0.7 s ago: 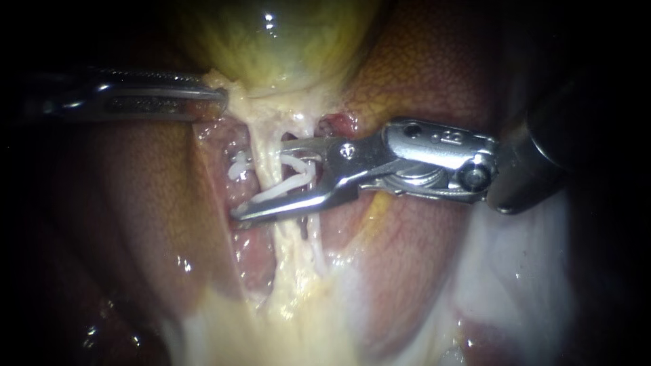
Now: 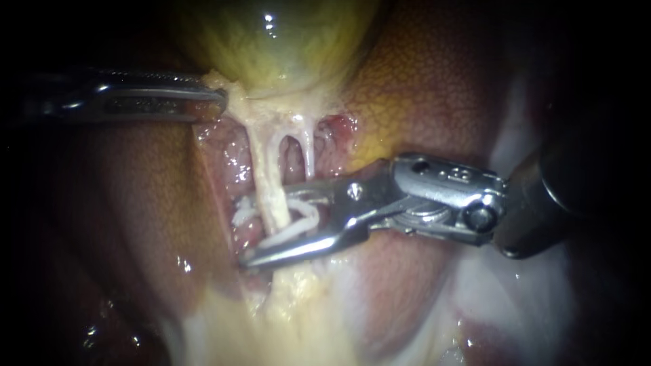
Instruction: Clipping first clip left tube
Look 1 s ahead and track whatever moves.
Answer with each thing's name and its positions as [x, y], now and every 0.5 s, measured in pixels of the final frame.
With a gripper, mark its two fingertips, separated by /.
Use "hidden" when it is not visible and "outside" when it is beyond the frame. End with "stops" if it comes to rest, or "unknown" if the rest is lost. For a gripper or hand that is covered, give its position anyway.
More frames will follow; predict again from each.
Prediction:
white surgical clip: [278, 224] [280, 269] [276, 278]
right gripper: [236, 205]/[240, 263] [236, 256]/[250, 316] [228, 277]/[237, 313]

